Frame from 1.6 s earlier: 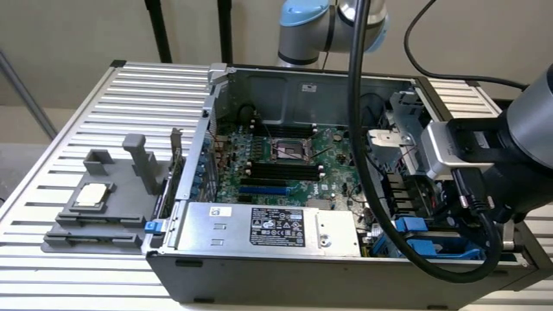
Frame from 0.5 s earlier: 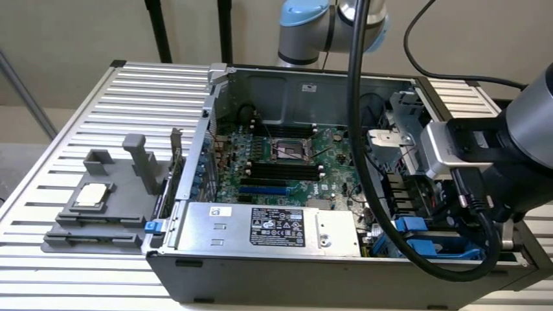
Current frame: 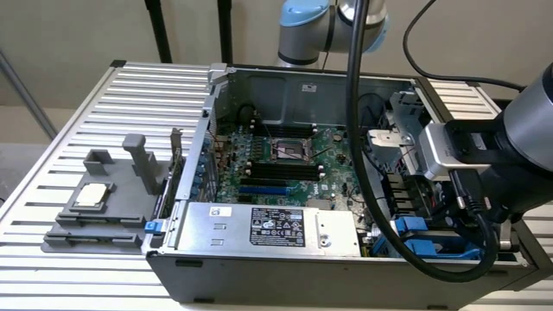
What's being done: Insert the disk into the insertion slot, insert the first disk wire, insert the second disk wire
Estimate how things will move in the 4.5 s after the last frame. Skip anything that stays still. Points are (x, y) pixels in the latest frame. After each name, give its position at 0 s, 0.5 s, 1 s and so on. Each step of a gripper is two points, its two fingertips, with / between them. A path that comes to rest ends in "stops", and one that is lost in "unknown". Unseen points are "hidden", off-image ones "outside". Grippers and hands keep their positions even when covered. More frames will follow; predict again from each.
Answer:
gripper: (440, 213)/(441, 217) (440, 213)/(441, 218) (439, 213)/(441, 218) (438, 214)/(440, 219) (438, 214)/(439, 219) (439, 209)/(443, 220) (439, 205)/(442, 216) (430, 202)/(433, 213) stops

